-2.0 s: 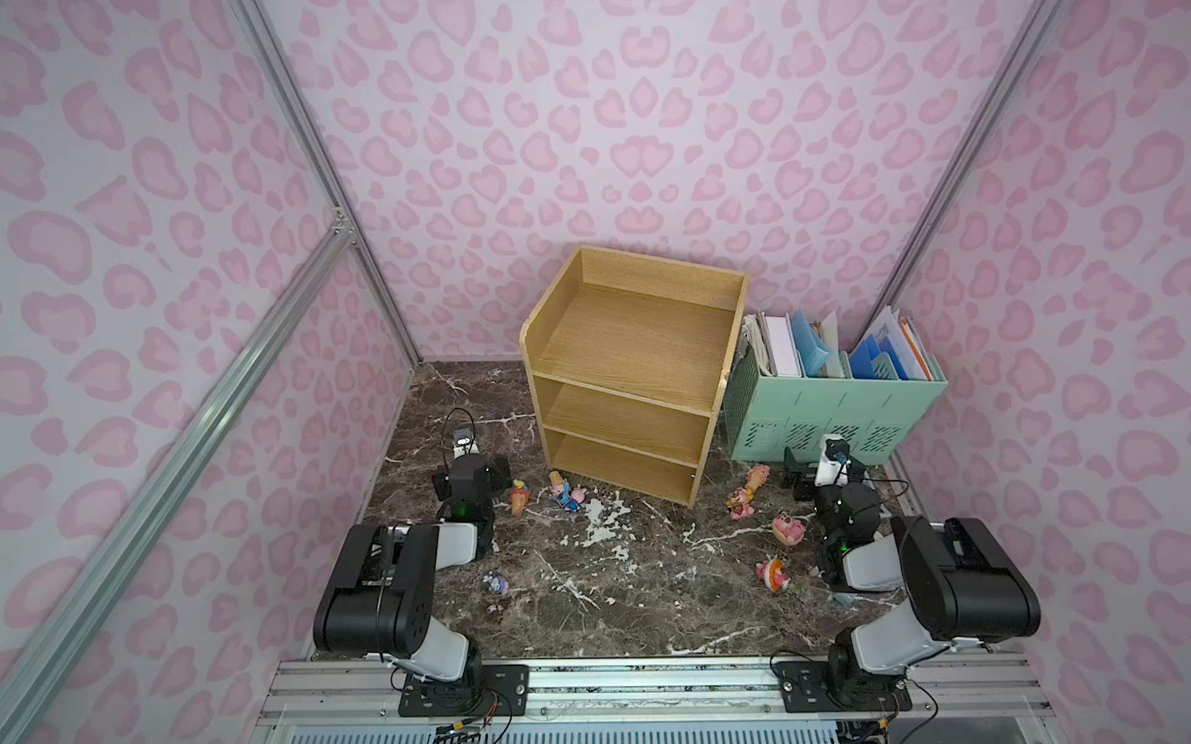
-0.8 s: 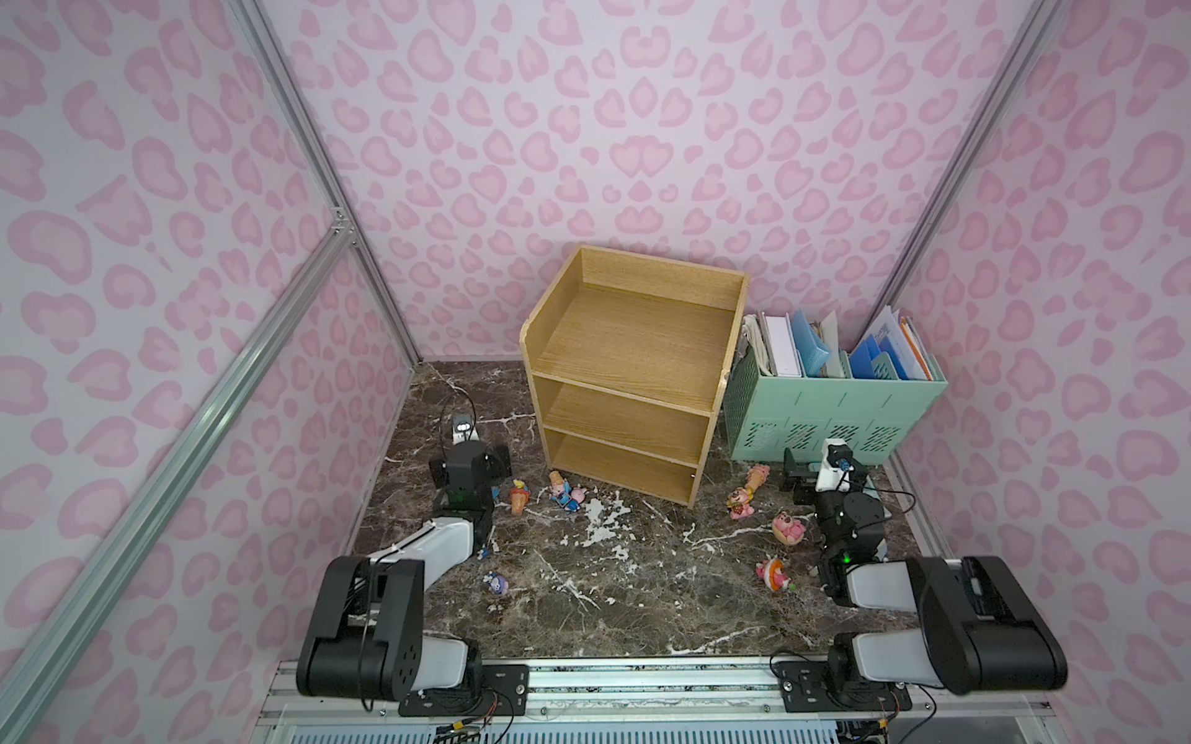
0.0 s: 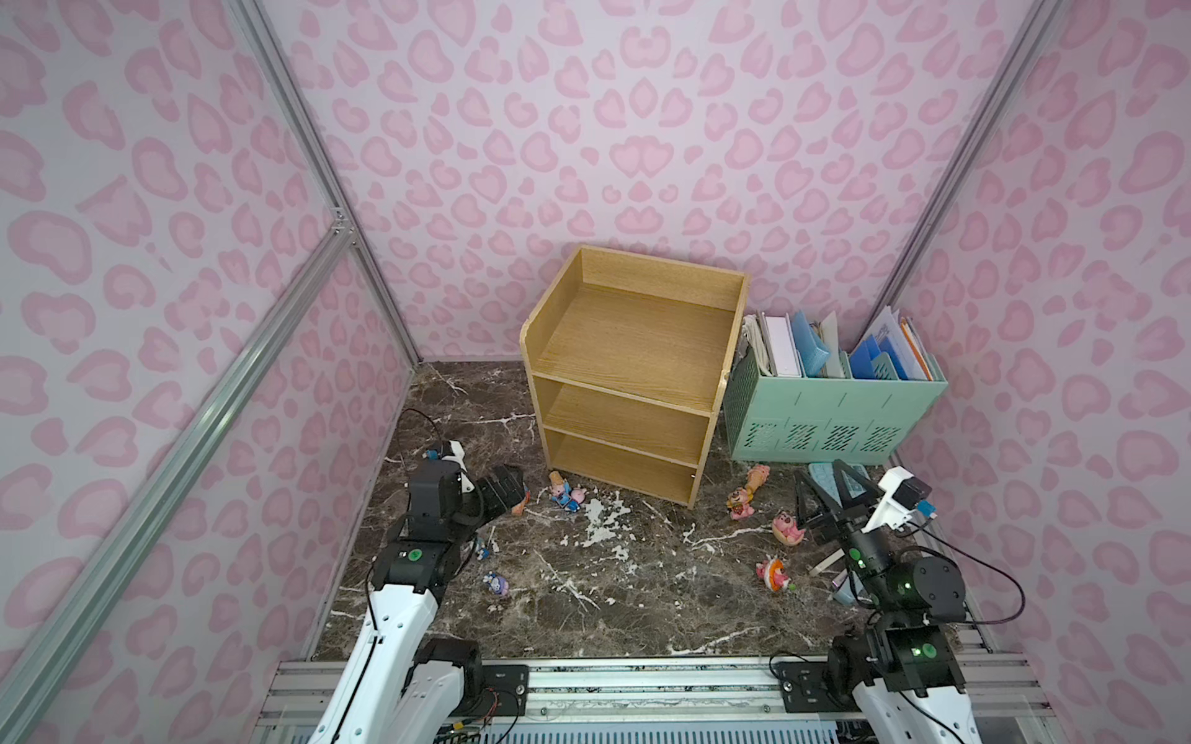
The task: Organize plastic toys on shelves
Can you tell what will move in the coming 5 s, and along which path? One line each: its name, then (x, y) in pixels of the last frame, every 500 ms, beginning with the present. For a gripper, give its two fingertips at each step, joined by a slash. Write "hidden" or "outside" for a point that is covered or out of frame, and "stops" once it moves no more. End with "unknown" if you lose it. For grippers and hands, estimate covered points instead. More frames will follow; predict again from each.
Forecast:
ice cream cone toy with red and yellow top: (519, 497) (519, 497) hidden hidden hidden hidden (586, 534) (601, 538) (626, 544) (638, 544) (645, 545)
robot's left gripper: (481, 493)/(520, 470) (520, 508)/(552, 488) (492, 506)/(519, 494) (512, 501)/(532, 496) (513, 508)/(532, 504) (521, 508)/(533, 505) (568, 540)/(579, 539) (610, 562)/(620, 565) (627, 563)/(634, 570) (639, 565)/(647, 572) (640, 560)/(648, 569)
robot's right gripper: (796, 471)/(832, 462) (691, 534)/(720, 509) (633, 561)/(667, 529) (644, 558)/(677, 528) (648, 552)/(682, 525) (656, 550)/(688, 524) (675, 528)/(701, 506) (662, 526)/(682, 504) (677, 526)/(686, 501) (686, 537)/(691, 510) (691, 528)/(694, 506)

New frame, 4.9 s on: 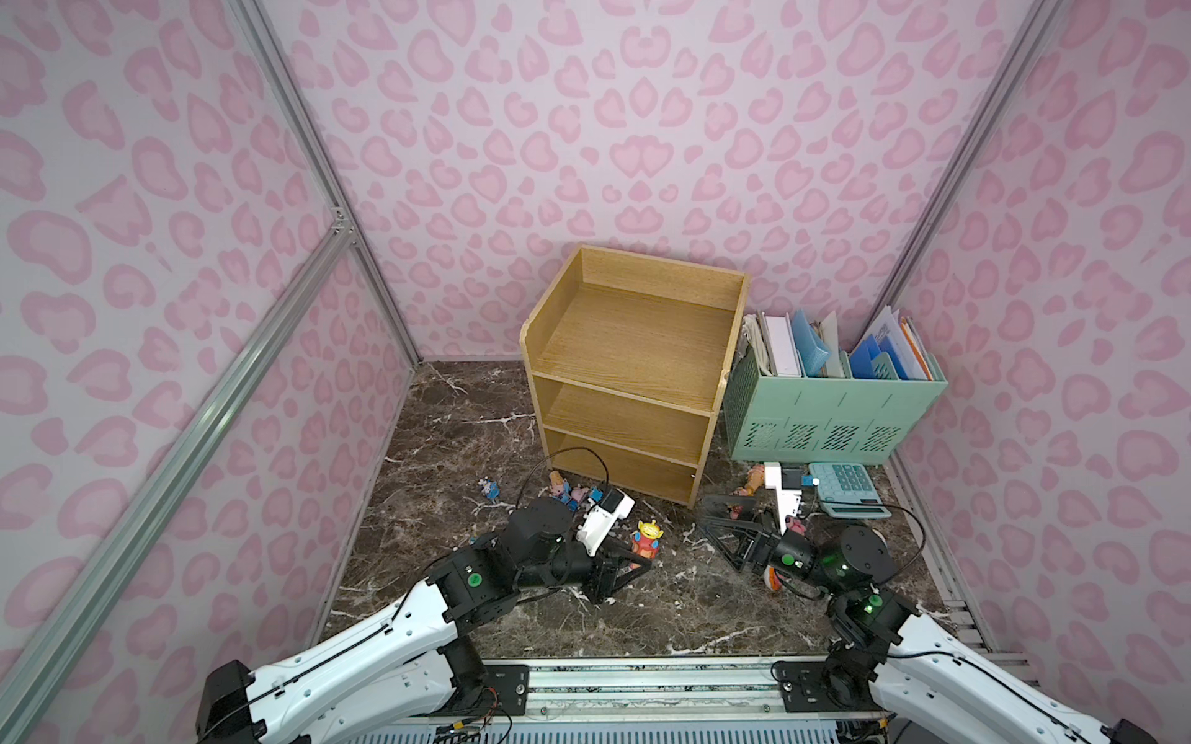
ice cream cone toy with red and yellow top: (644, 543) (647, 552) (648, 555) (645, 556) (644, 556) (655, 551) (666, 542) (670, 537) (672, 534) (672, 532) (634, 502)
robot's left gripper: (641, 557)/(649, 566) (641, 563)/(648, 574) (644, 567)/(651, 579) (643, 568)/(649, 579) (640, 569)/(647, 580) (612, 542)/(635, 575) (614, 525)/(641, 571) (649, 528)/(669, 568) (661, 531)/(674, 556) (663, 533)/(670, 545) (623, 513)/(632, 524)
robot's right gripper: (698, 522)/(702, 500) (671, 548)/(673, 523) (650, 552)/(653, 532) (653, 545)/(655, 534) (647, 545)/(648, 541) (661, 535)/(662, 532) (679, 525)/(678, 522) (681, 520)/(681, 518) (682, 519)/(682, 517) (680, 518)/(679, 516) (712, 499)/(713, 494)

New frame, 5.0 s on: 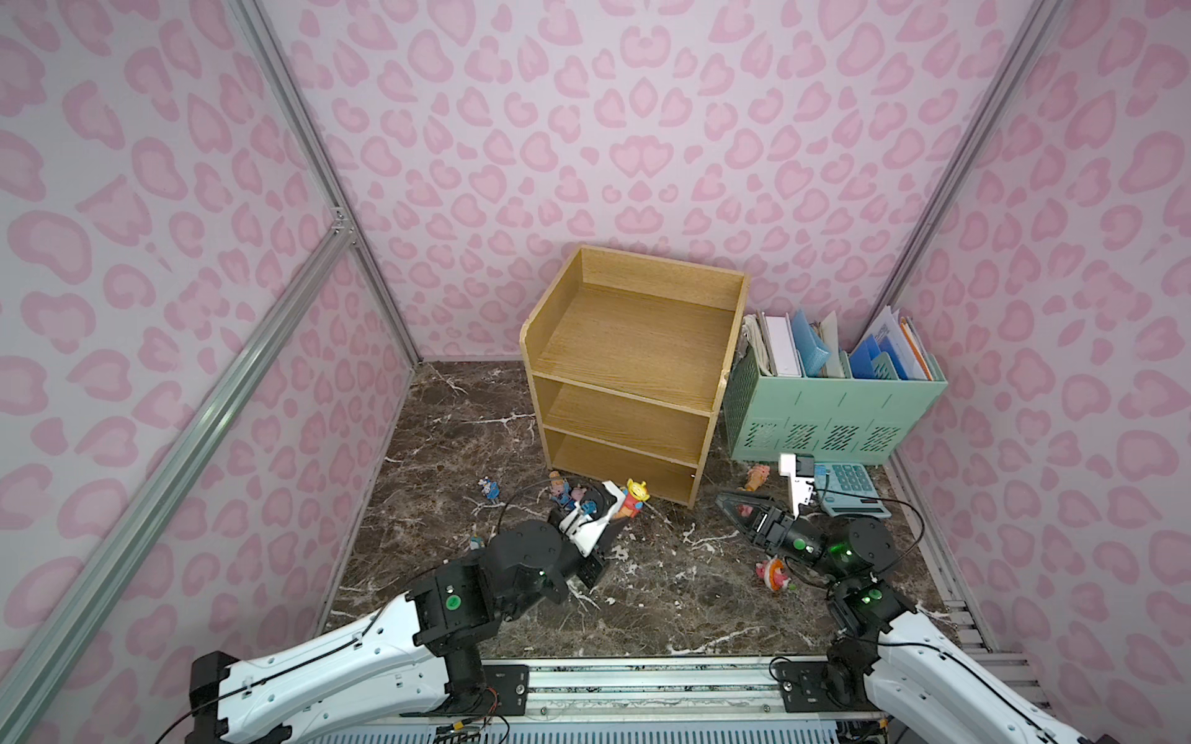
ice cream cone toy with red and yellow top: (631, 500) (594, 397) hidden hidden hidden (575, 342) stops
robot's left gripper: (617, 507)/(627, 517) (564, 389)/(577, 395) (571, 351)/(582, 356) (564, 349)/(579, 356) (558, 349)/(584, 359) (551, 338)/(591, 351) (543, 460)/(583, 468) (541, 514)/(578, 511) (562, 531)/(594, 523) (552, 533)/(586, 529) (535, 537)/(572, 534)
robot's right gripper: (717, 497)/(718, 492) (741, 500)/(741, 494) (746, 504)/(746, 498) (747, 505)/(747, 499) (748, 505)/(748, 499) (748, 507)/(749, 501) (737, 524)/(739, 509) (684, 547)/(695, 528) (716, 527)/(734, 524) (775, 501)/(790, 512) (755, 484)/(774, 502)

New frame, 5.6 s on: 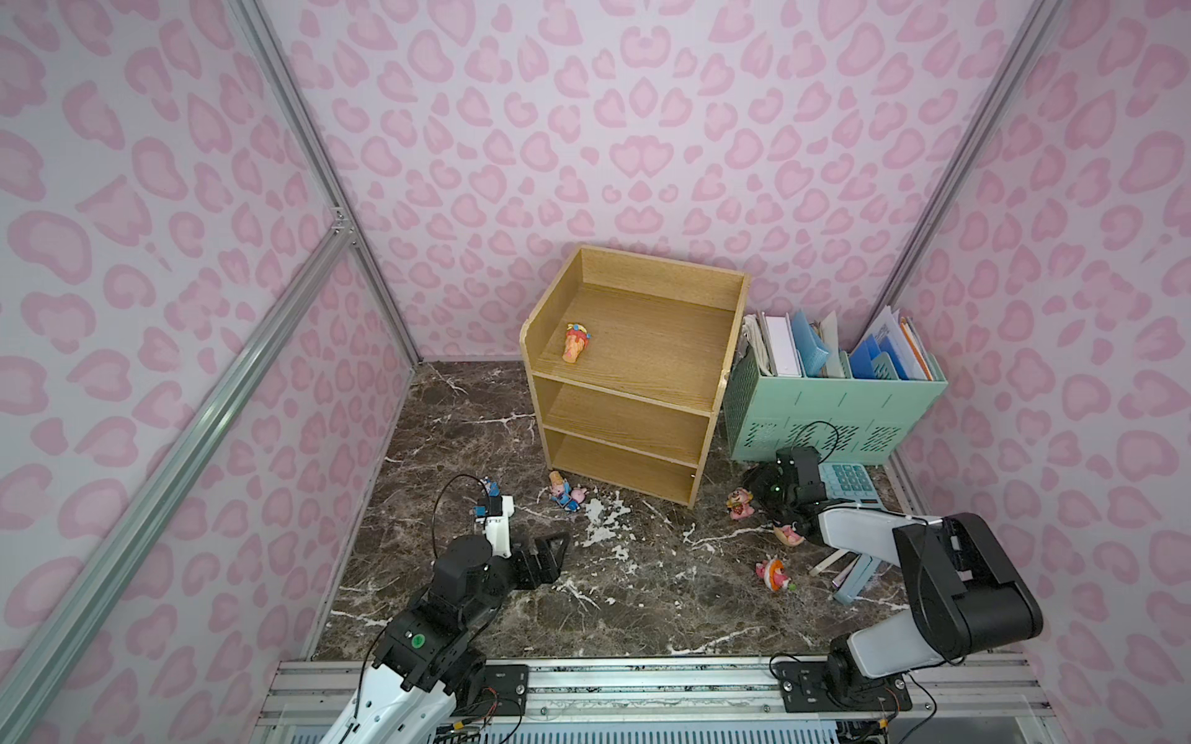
ice cream cone toy with pink top: hidden hidden hidden (775, 483) (721, 508) (675, 529) (665, 534) (655, 539) (651, 539) (638, 532) (634, 532)
robot's left gripper: (531, 539)/(569, 537) (530, 537)/(568, 535) (531, 536)/(567, 534) (552, 541)/(577, 537) (602, 556)/(624, 564) (641, 547)/(664, 565) (633, 530)/(659, 537) (644, 535)/(669, 536) (656, 534)/(669, 531) (642, 523)/(655, 521) (644, 525)/(656, 527)
robot's right gripper: (746, 473)/(763, 491) (745, 469)/(757, 481) (763, 467)/(775, 478) (763, 487)/(772, 491) (693, 534)/(700, 535) (675, 531)/(682, 529) (663, 552)/(671, 537) (652, 552)/(660, 534) (648, 550)/(658, 533) (662, 560)/(682, 523) (679, 570)/(679, 534)

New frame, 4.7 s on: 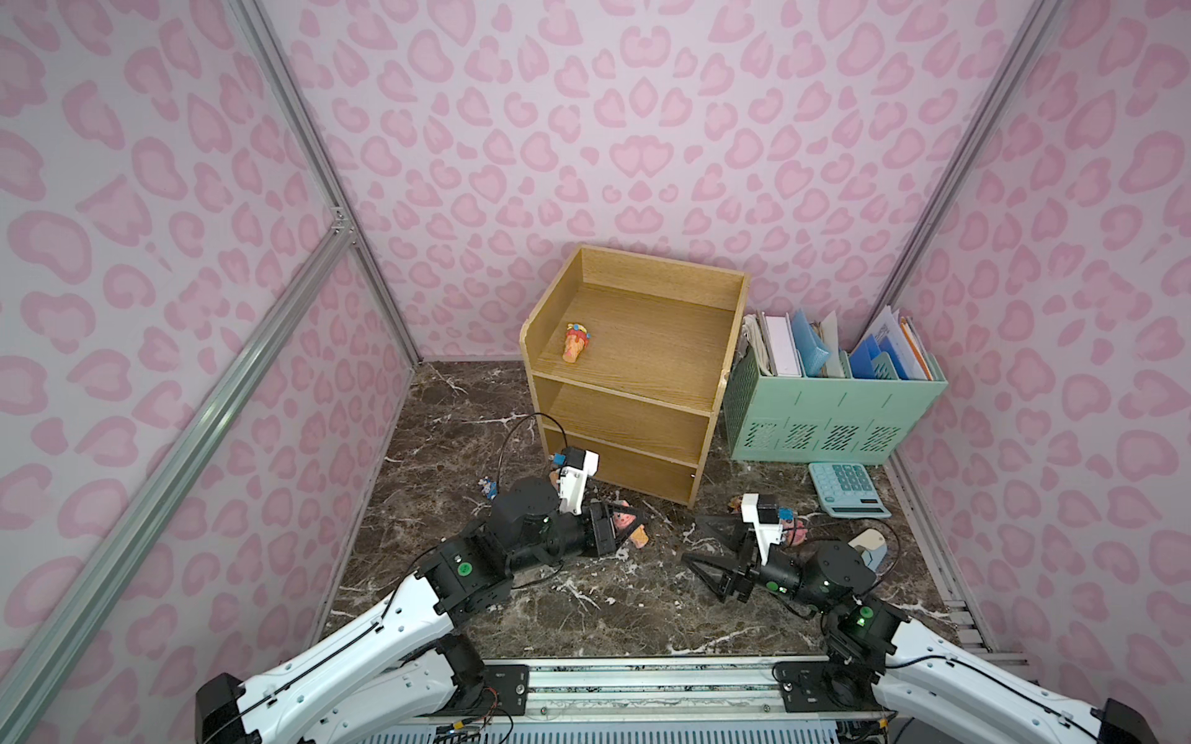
ice cream cone toy with pink top: (629, 528) (637, 535) (644, 542) (648, 538) (654, 521) (648, 505) (644, 502) (623, 475) (594, 435) hidden hidden
robot's left gripper: (631, 517)/(644, 517) (649, 531)/(661, 534) (653, 535)/(665, 539) (643, 529)/(665, 537) (619, 510)/(642, 519) (638, 504)/(665, 510) (639, 505)/(662, 508) (639, 504)/(655, 505) (587, 393)/(610, 392) (605, 360)/(628, 364) (615, 348)/(637, 352)
robot's right gripper: (682, 557)/(694, 522) (665, 579)/(664, 542) (654, 573)/(653, 548) (653, 556)/(653, 547) (651, 541)/(654, 532) (643, 528)/(647, 521) (640, 525)/(645, 518) (637, 528)/(646, 515) (725, 498)/(741, 483) (723, 512)/(740, 500) (717, 518)/(732, 506)

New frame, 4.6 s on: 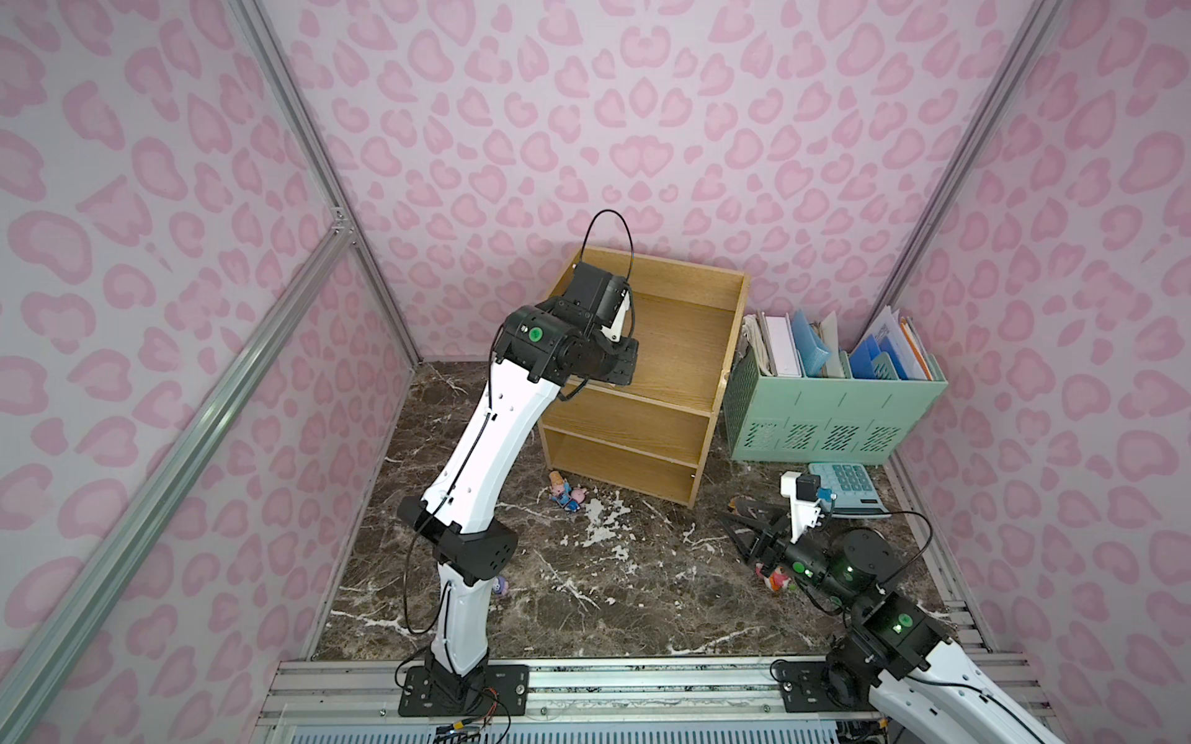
robot's left gripper: (608, 359)/(630, 363) (615, 350)/(638, 354) (604, 354)/(635, 360) (598, 353)/(638, 360) (554, 474)/(594, 485) (531, 524)/(571, 523) (527, 529)/(569, 525) (522, 524)/(567, 522) (499, 527)/(547, 520) (466, 556)/(514, 534) (454, 557)/(505, 529)
robot's right gripper: (719, 515)/(735, 503) (718, 518)/(733, 506) (718, 518)/(733, 506) (721, 514)/(736, 501) (749, 490)/(770, 492) (763, 509)/(784, 517) (765, 509)/(790, 521) (794, 518)/(822, 539) (750, 510)/(780, 520) (706, 530)/(729, 524) (692, 545)/(711, 531)

